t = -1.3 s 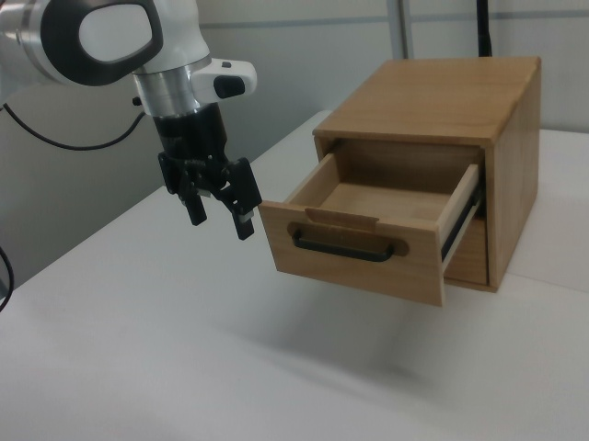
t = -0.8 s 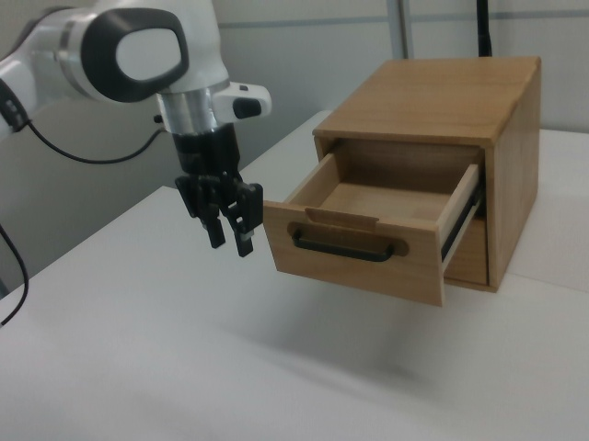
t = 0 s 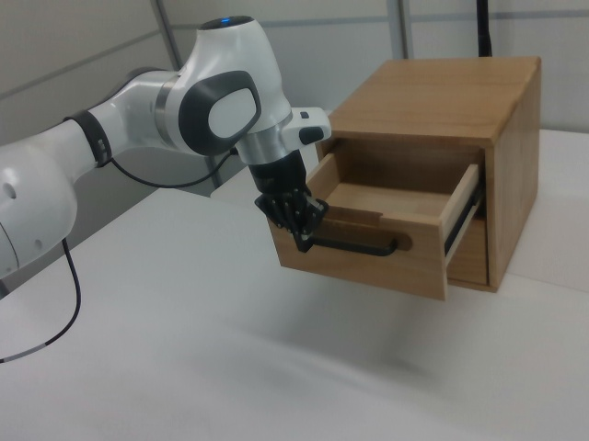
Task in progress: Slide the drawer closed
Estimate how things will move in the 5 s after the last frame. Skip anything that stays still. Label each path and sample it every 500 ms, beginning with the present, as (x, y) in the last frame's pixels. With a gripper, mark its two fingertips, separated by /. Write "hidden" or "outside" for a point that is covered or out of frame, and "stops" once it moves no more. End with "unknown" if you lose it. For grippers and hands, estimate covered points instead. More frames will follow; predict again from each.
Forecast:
wooden drawer with black handle: (377, 216) (393, 194) (409, 172) (412, 167) stops
robot gripper: (301, 248)/(306, 250) (332, 214)/(336, 215) (362, 179)/(367, 180) (352, 177)/(356, 178) (330, 183)/(334, 185) (298, 194)/(314, 199) (265, 206)/(294, 214) (247, 213)/(286, 223) (234, 218)/(281, 230) (229, 224)/(277, 237) (227, 230)/(275, 245)

